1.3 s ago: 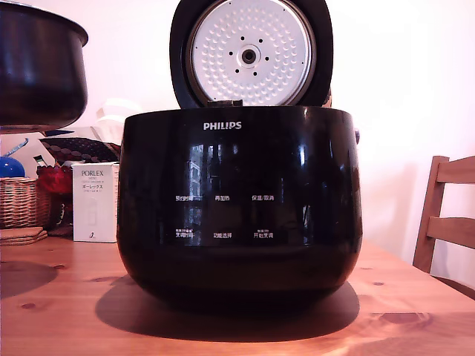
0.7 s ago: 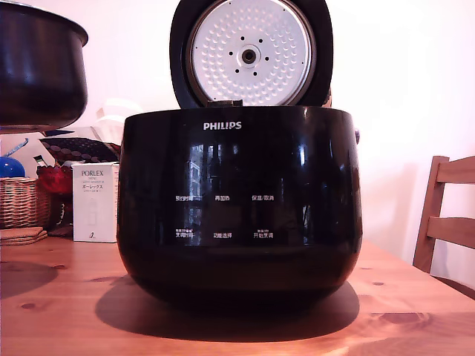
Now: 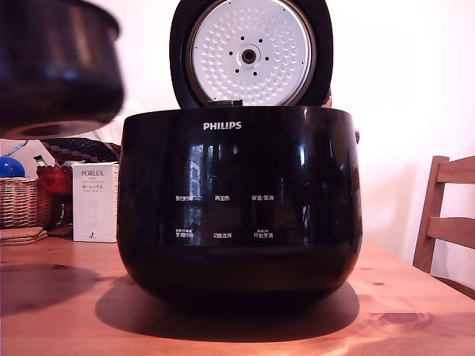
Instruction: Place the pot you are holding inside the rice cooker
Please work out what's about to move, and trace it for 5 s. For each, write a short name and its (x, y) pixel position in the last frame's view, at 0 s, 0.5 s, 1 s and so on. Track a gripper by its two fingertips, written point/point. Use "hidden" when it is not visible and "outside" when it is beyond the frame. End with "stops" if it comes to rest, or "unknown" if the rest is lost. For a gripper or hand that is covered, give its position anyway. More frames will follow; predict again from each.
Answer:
black inner pot: (41, 65) (98, 35) (169, 16) (215, 49) (232, 89) (231, 93) (238, 129) (238, 142) (237, 150) (238, 156) (238, 156)
black robot gripper: outside outside outside (208, 10)/(215, 6) (208, 67)/(216, 62) (200, 82)/(209, 78) (198, 111)/(209, 106) (198, 114)/(212, 110) (199, 100)/(212, 96) (198, 81)/(209, 78) outside

